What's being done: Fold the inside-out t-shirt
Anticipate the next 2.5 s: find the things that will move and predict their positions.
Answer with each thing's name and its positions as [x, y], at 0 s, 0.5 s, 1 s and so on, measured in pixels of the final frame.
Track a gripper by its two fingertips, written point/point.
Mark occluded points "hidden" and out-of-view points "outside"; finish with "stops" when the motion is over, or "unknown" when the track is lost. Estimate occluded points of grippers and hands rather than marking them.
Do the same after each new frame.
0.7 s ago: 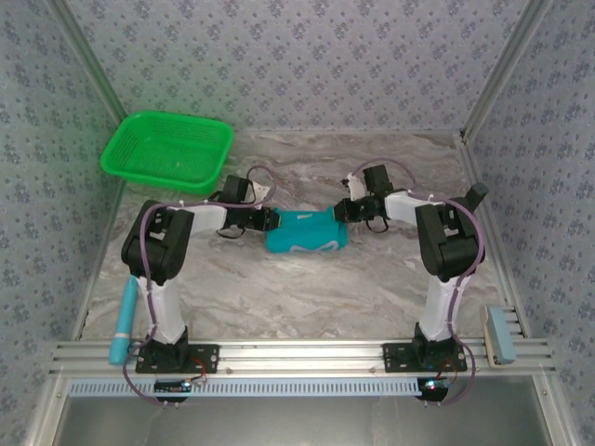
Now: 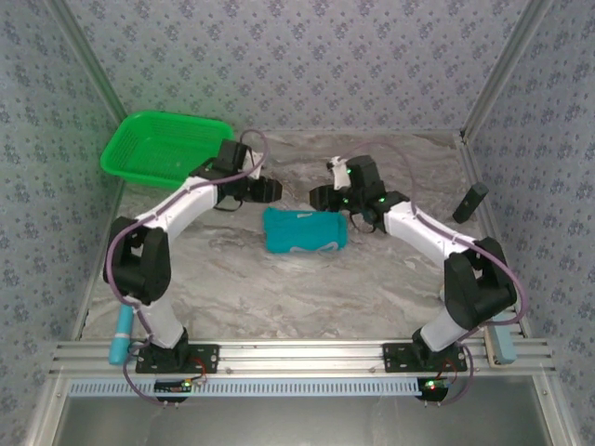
robot's left gripper: [269, 194]/[281, 194] [288, 231]/[298, 231] [279, 232]/[291, 234] [191, 212]/[225, 213] [176, 219]/[208, 220] [175, 214]/[205, 214]
robot's right gripper: [311, 196]/[324, 194] [317, 231]/[319, 231] [323, 222]/[332, 221] [380, 195]/[414, 194] [394, 218]/[424, 219] [394, 214]/[425, 214]

